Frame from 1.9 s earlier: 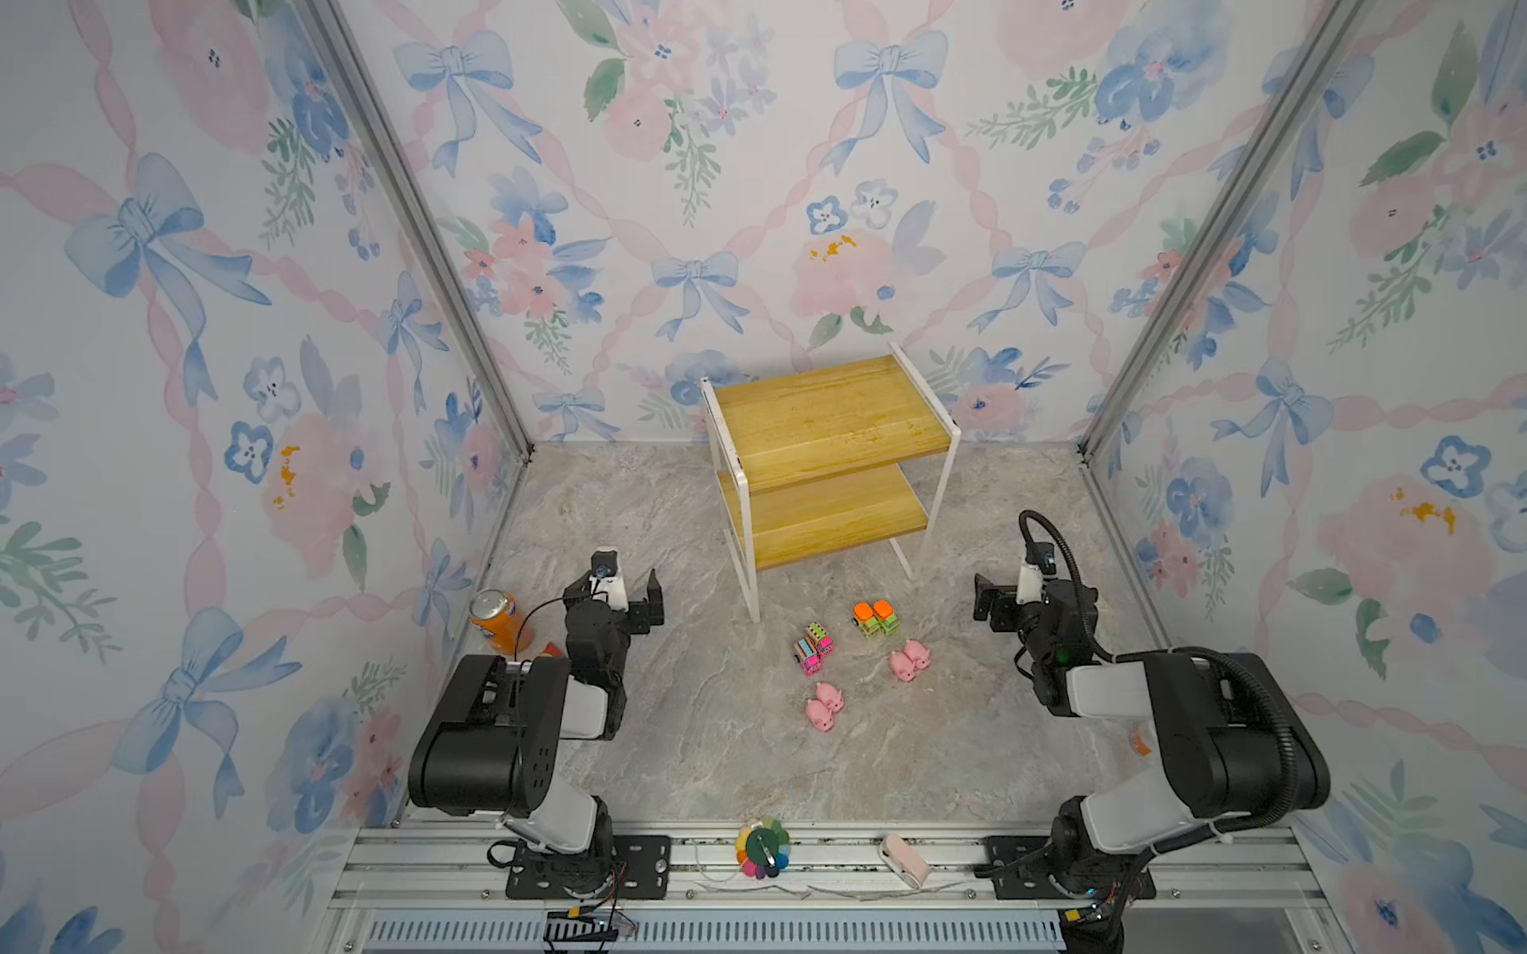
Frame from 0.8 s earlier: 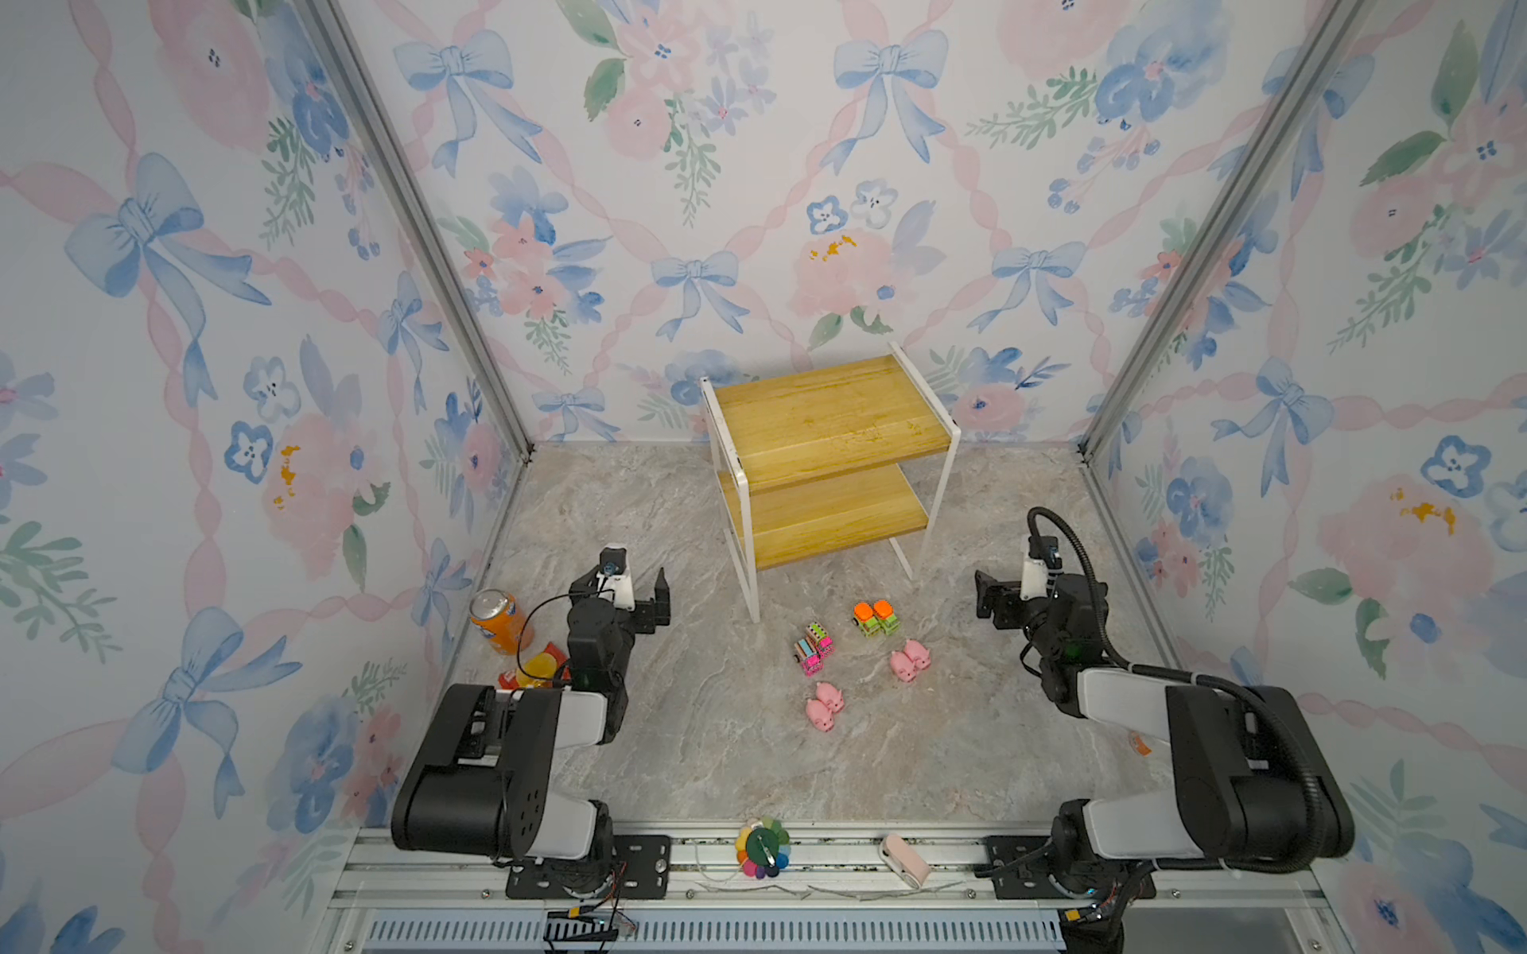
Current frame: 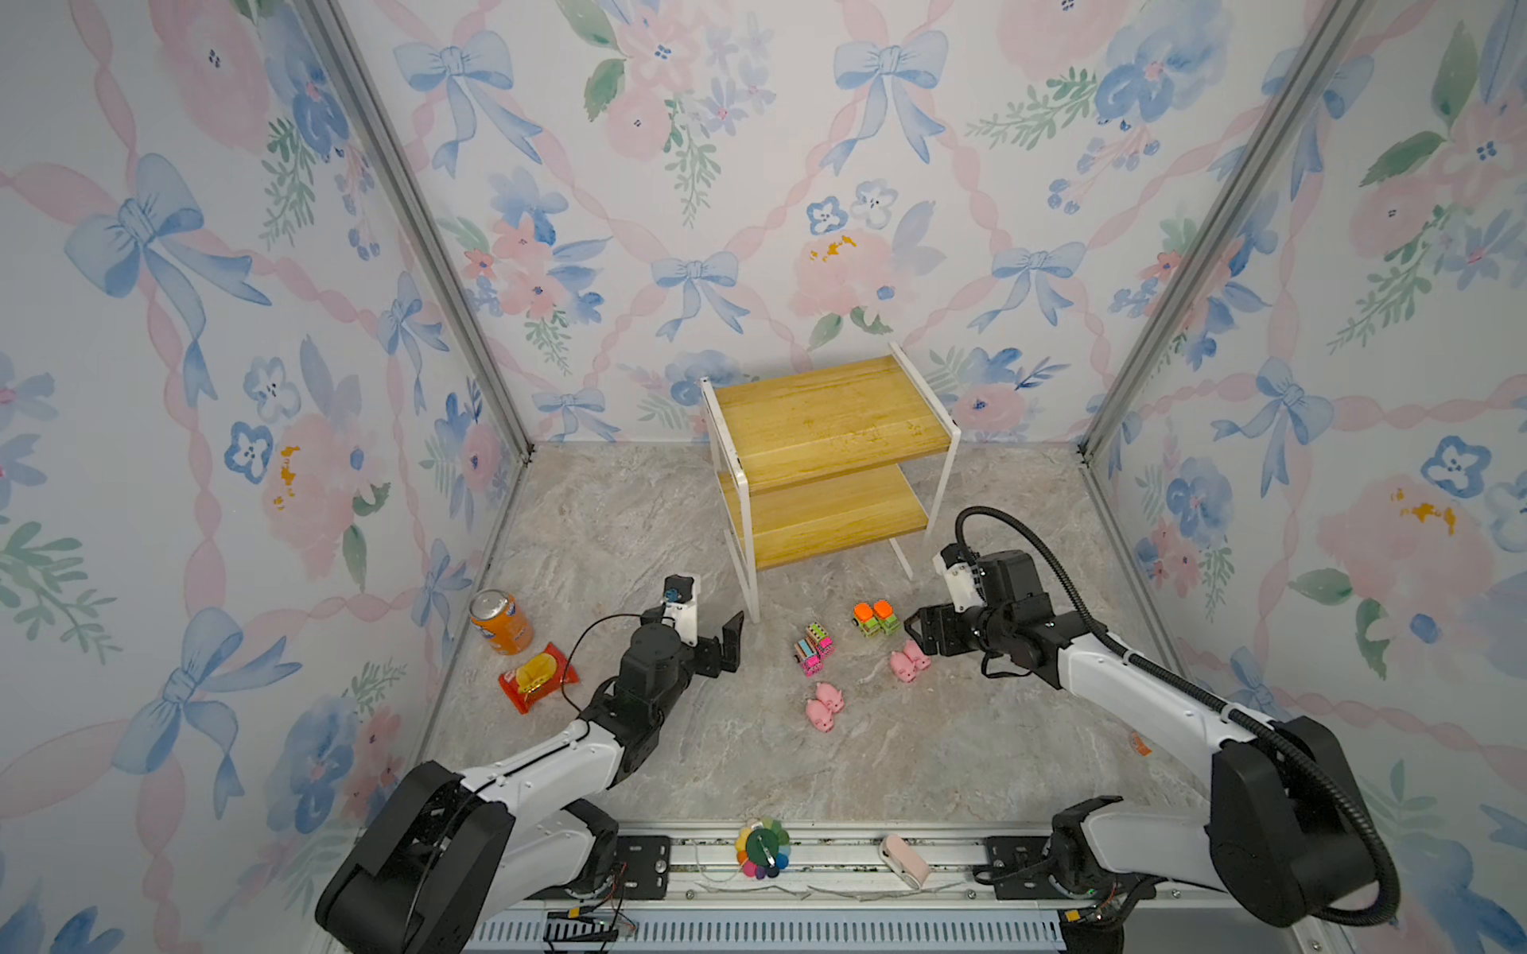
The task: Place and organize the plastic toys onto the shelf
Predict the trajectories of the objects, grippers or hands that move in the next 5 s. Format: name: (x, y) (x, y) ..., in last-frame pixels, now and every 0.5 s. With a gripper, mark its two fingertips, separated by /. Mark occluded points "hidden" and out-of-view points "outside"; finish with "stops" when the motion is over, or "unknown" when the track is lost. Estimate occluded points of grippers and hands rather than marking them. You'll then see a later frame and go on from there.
pink toy pig: (916, 653) (916, 653) hidden hidden hidden hidden hidden (914, 625) (921, 566) (911, 527) (904, 518)
right gripper: (904, 622)/(950, 594) (921, 644)/(962, 620) (905, 648)/(936, 628) (901, 646)/(928, 628) (900, 644)/(926, 627) (901, 644)/(923, 630) (904, 643)/(922, 631) (907, 634)/(923, 622) (912, 572)/(931, 560) (902, 534)/(921, 522) (895, 525)/(914, 513)

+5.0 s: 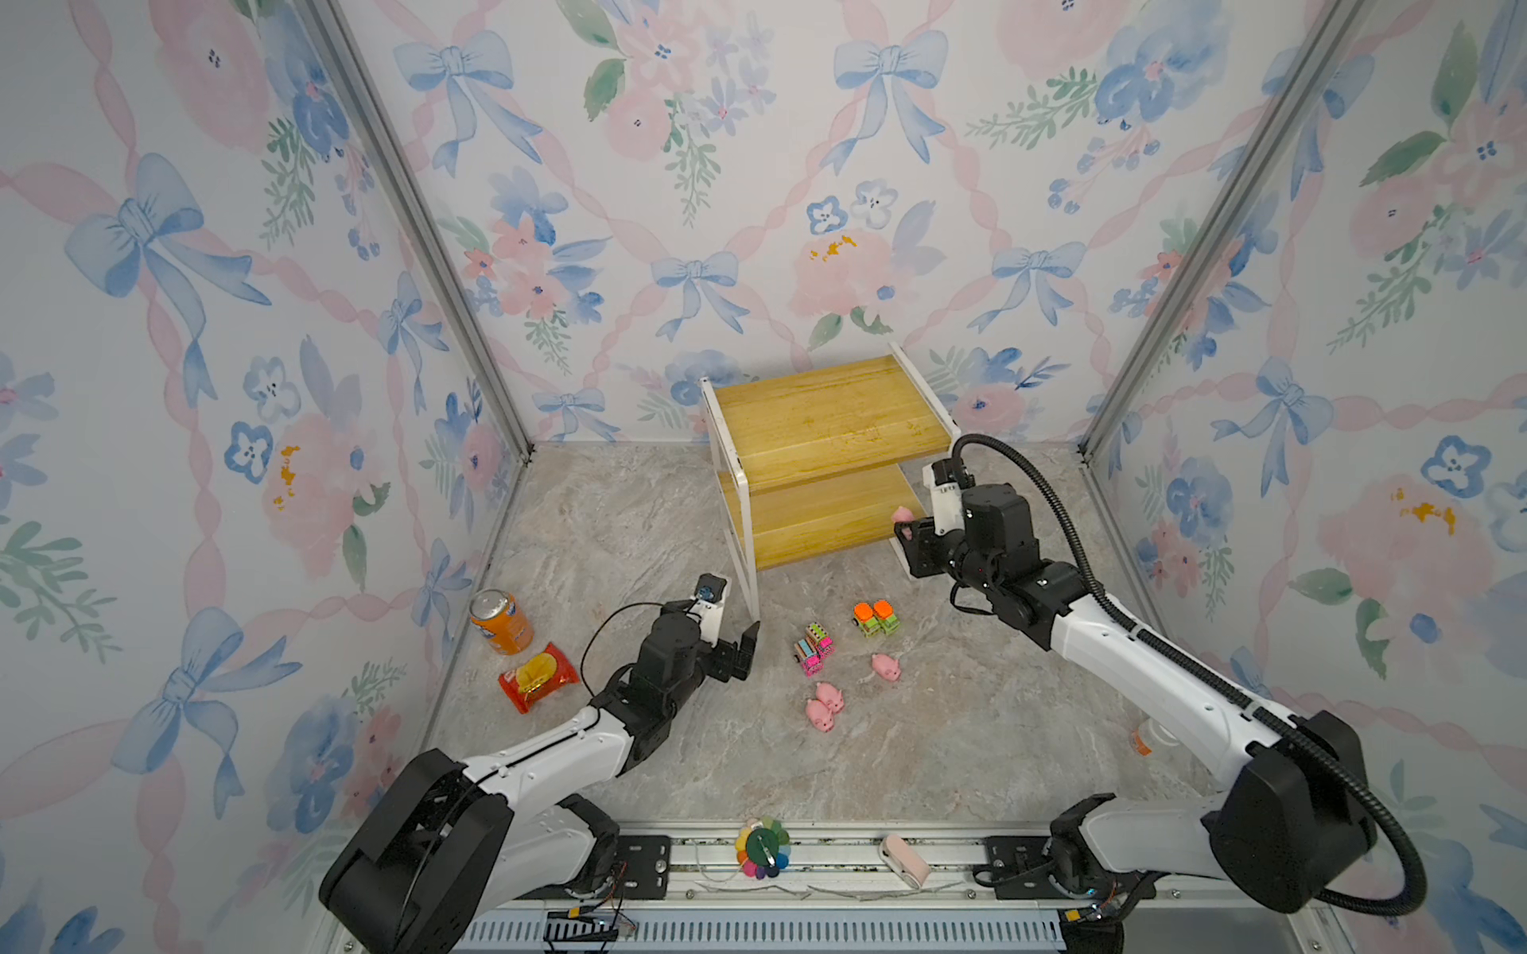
right gripper: (895, 525)/(914, 513) (890, 527)/(909, 515) (889, 524)/(908, 512) (888, 520)/(907, 508) (886, 516)/(906, 505) (883, 513)/(902, 504) (883, 515)/(908, 503) (892, 530)/(928, 513) (895, 630)/(929, 609) (884, 666)/(915, 646) (875, 674)/(900, 656)

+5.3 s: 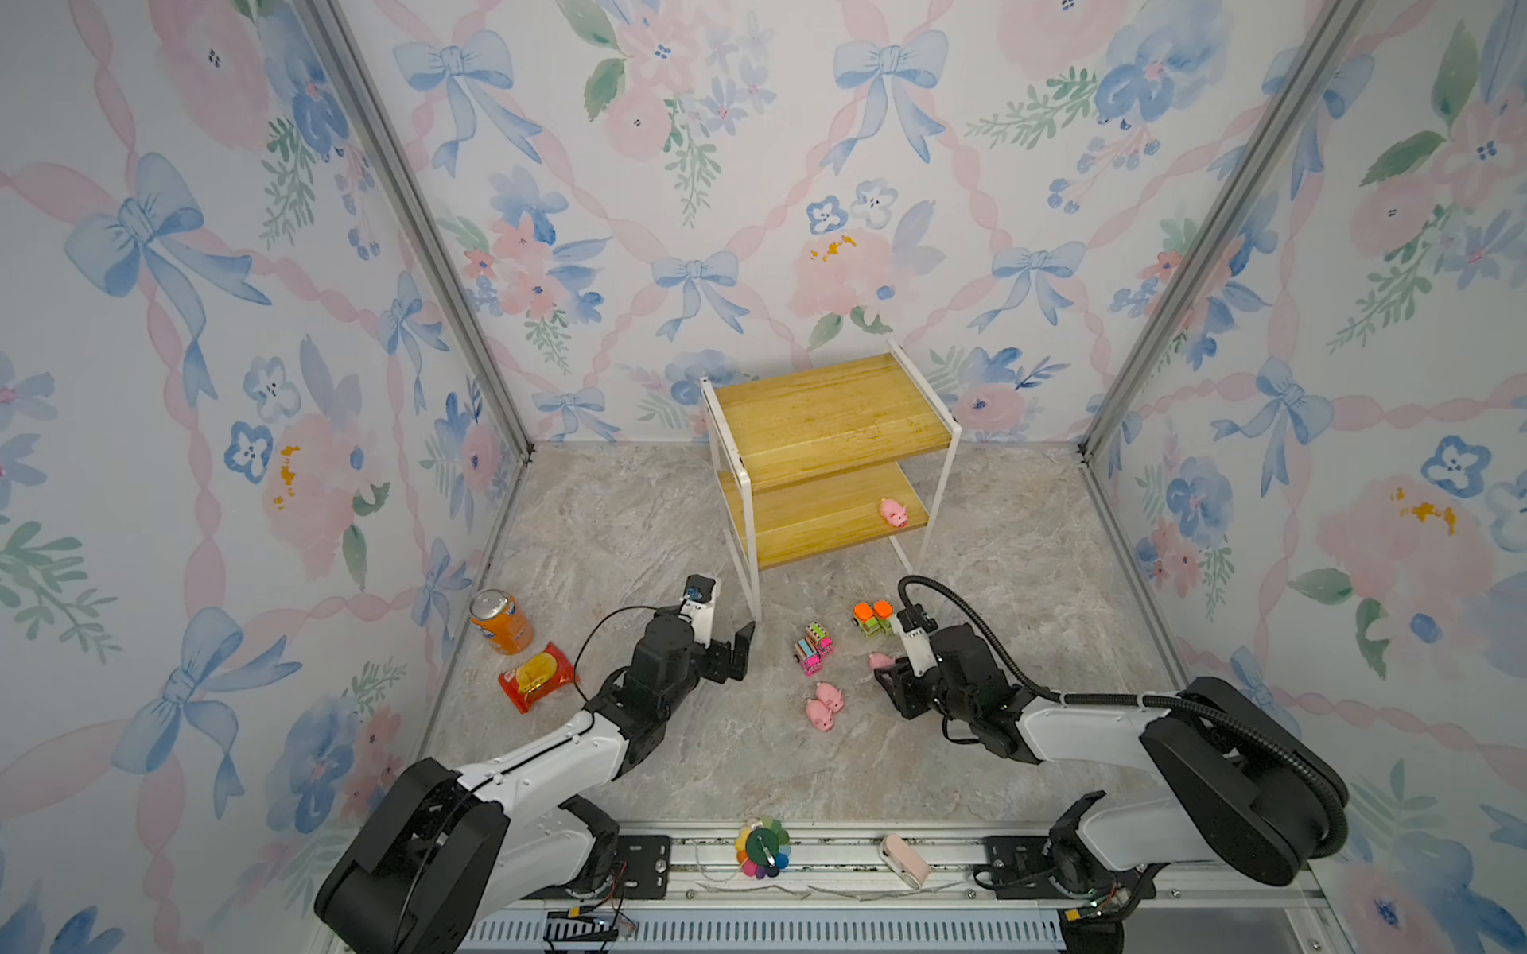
pink toy pig: (883, 663) (880, 663) (885, 646) (880, 600) (874, 553) (868, 524) (861, 523) stops
right gripper: (873, 673)/(895, 656) (873, 670)/(892, 656) (878, 656)/(897, 639) (873, 609)/(892, 594) (867, 562)/(886, 549) (861, 533)/(880, 522) (854, 531)/(873, 521) (849, 528)/(868, 518) stops

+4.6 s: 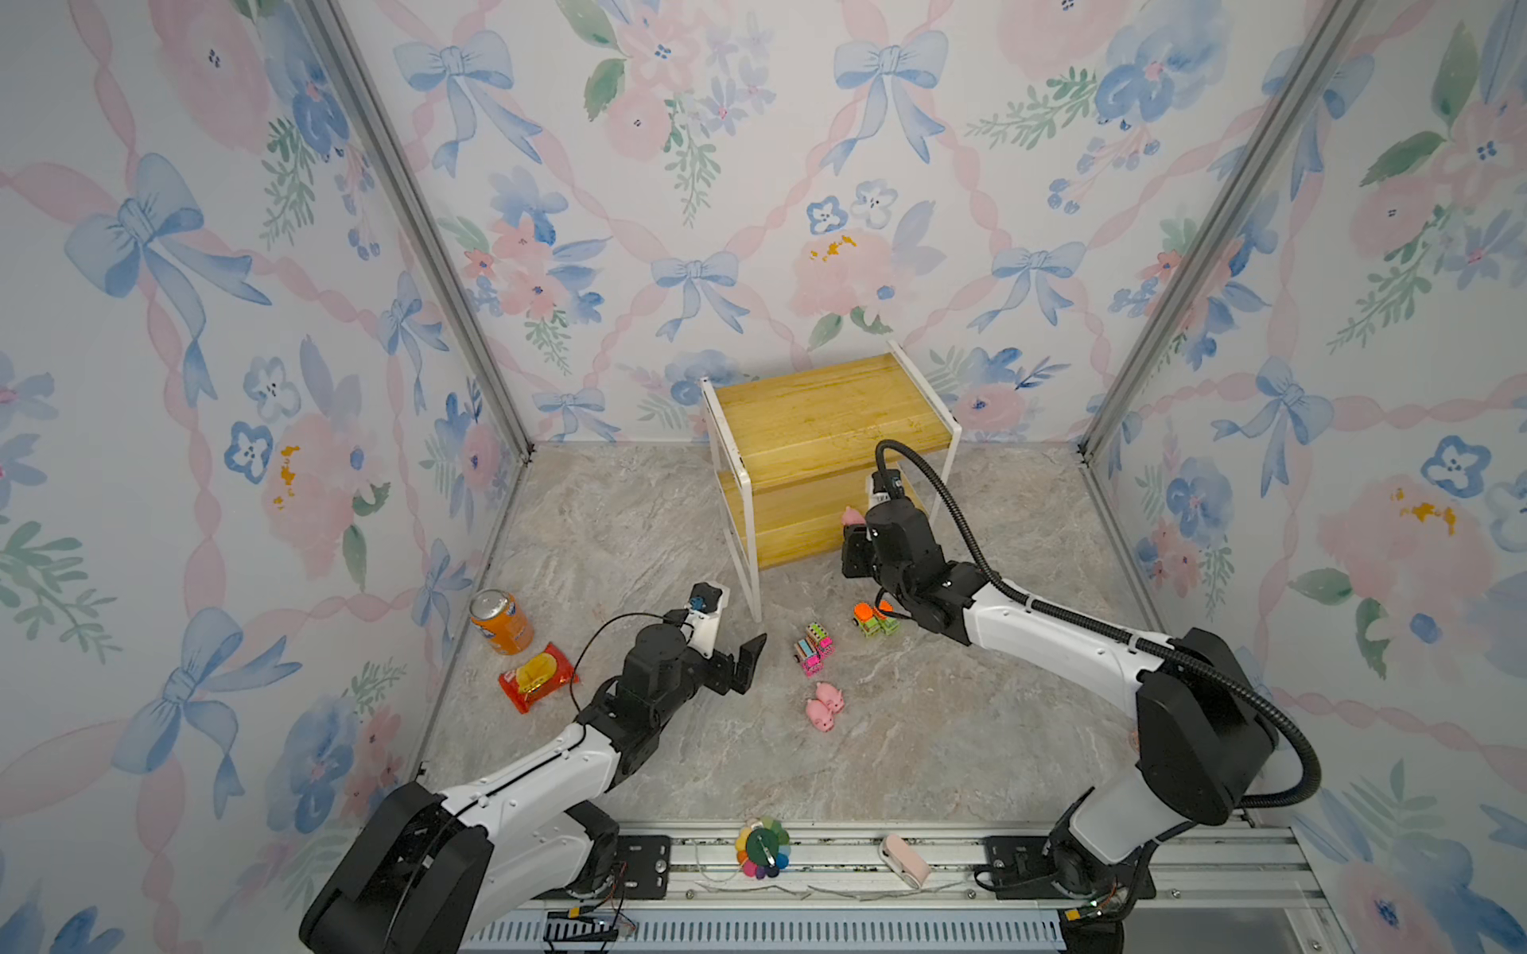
pink toy pig: (828, 696) (828, 696) (828, 696) (828, 696) (828, 696) (828, 695) (826, 690) (825, 689) (833, 662) (837, 594) (825, 561)
right gripper: (845, 527)/(864, 518) (840, 527)/(868, 518) (848, 595)/(876, 578) (856, 662)/(884, 639) (846, 698)/(873, 673) (830, 708)/(854, 684) (820, 704)/(840, 683) (820, 699)/(836, 682) (829, 673)/(843, 655) (831, 608)/(848, 587) (817, 574)/(837, 554)

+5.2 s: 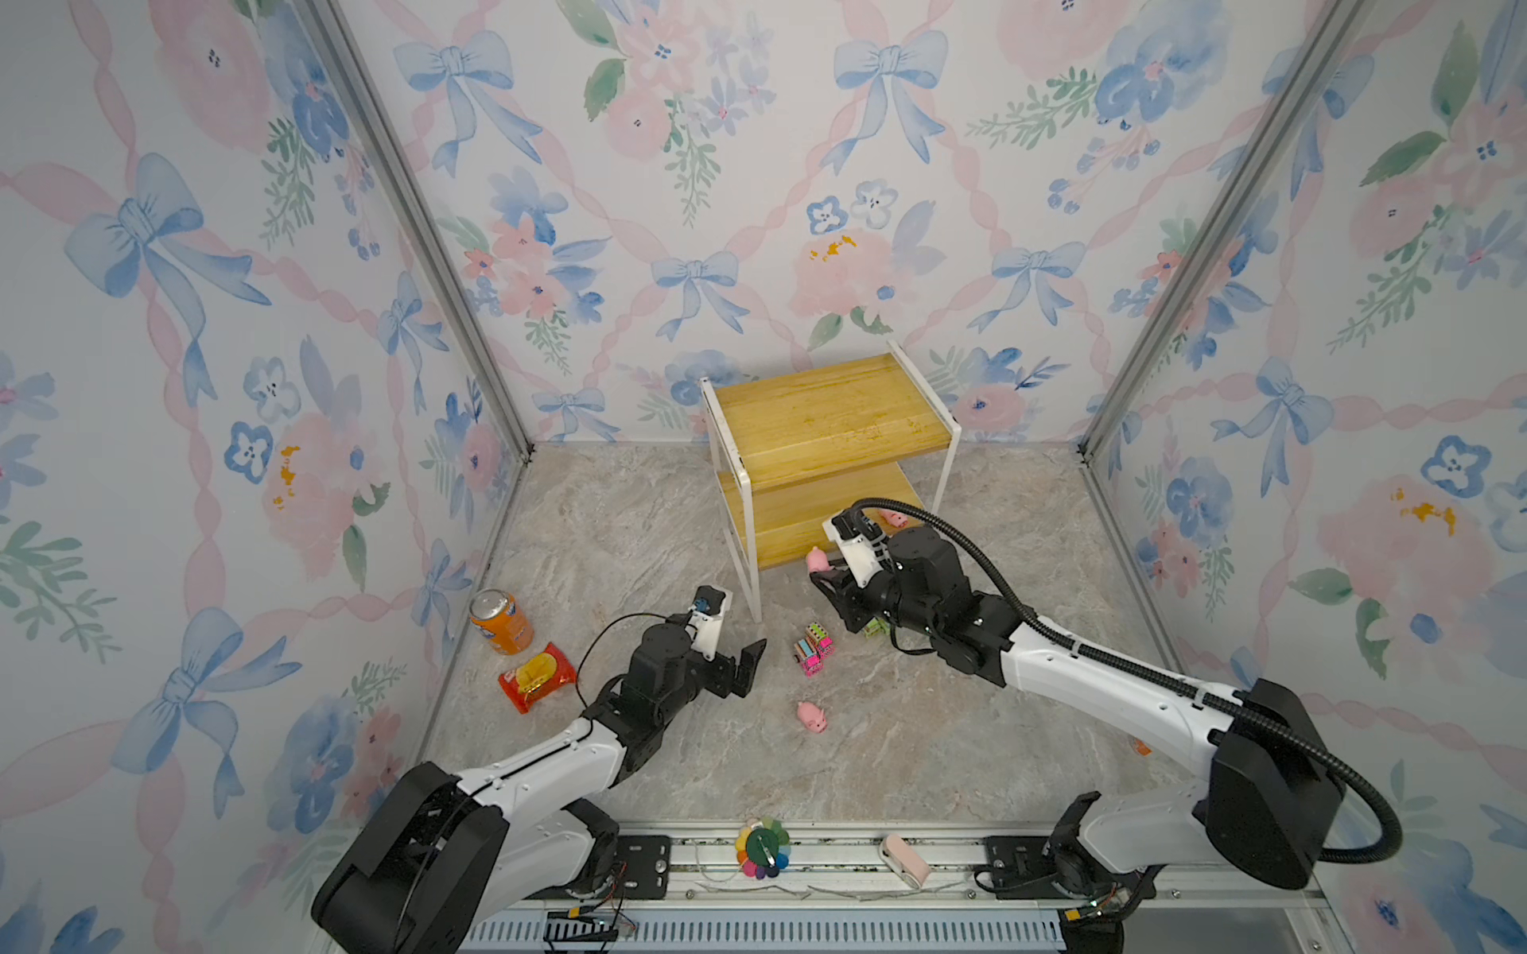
pink toy pig: (816, 563) (817, 543) (820, 536) stops
right gripper: (809, 575)/(828, 556) (810, 555)/(829, 537) (812, 548)/(831, 530) (810, 548)/(829, 529) (811, 542)/(830, 524) (810, 540)/(831, 521) (811, 545)/(837, 523) (818, 599)/(846, 575) (828, 718)/(854, 694) (811, 739)/(833, 708) (797, 730)/(818, 706)

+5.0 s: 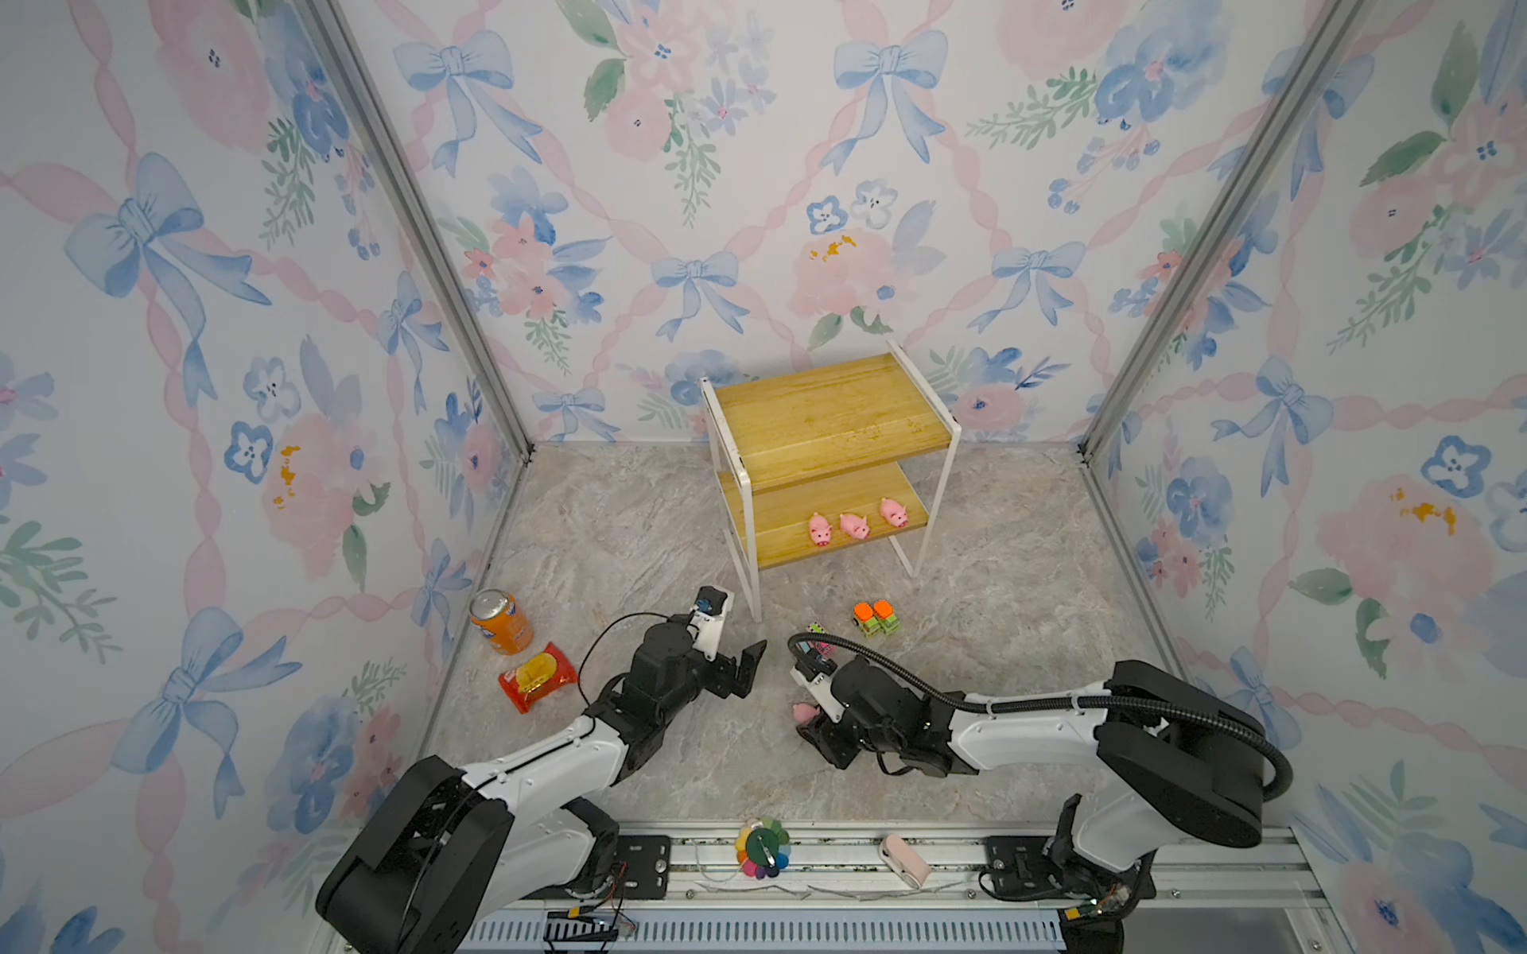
pink toy pig: (806, 715) (804, 715) (813, 702) (805, 621) (799, 572) (787, 551) (775, 544) stops
right gripper: (797, 730)/(818, 706) (799, 727)/(814, 706) (806, 714)/(823, 693) (798, 633)/(816, 615) (790, 582)/(811, 568) (778, 558)/(799, 546) (766, 553)/(787, 541) stops

